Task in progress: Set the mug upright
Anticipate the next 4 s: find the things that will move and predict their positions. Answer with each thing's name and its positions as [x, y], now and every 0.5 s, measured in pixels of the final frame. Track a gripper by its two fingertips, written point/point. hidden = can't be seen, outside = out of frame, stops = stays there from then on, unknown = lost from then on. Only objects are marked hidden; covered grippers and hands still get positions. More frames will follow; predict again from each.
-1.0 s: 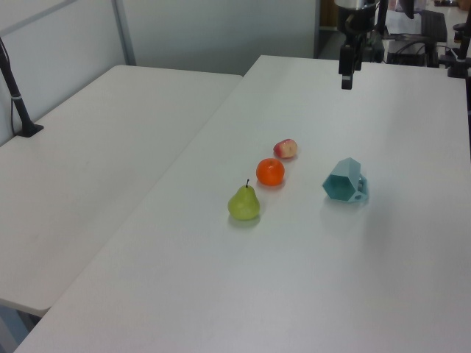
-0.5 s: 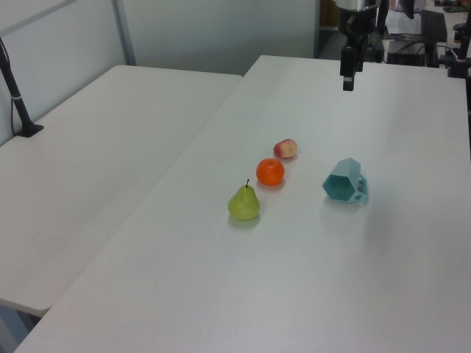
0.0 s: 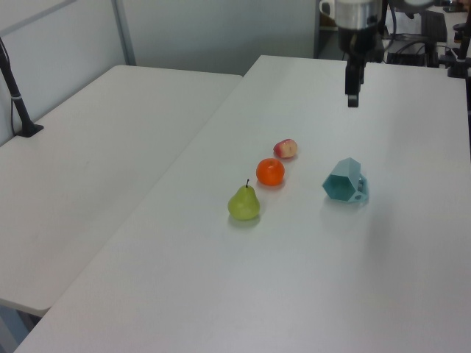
teal hexagonal mug: [346, 182] [346, 182] [346, 182] [346, 181] [351, 176] [357, 162] [343, 170] [327, 188] [324, 193]
robot gripper: [353, 106]/[351, 93] [354, 149]/[350, 143] [341, 187]/[344, 170] [342, 183]/[344, 168] [345, 176]/[346, 169] [348, 163]/[348, 158] [335, 163]/[335, 159] [320, 175]/[320, 171] [316, 180]/[316, 176]

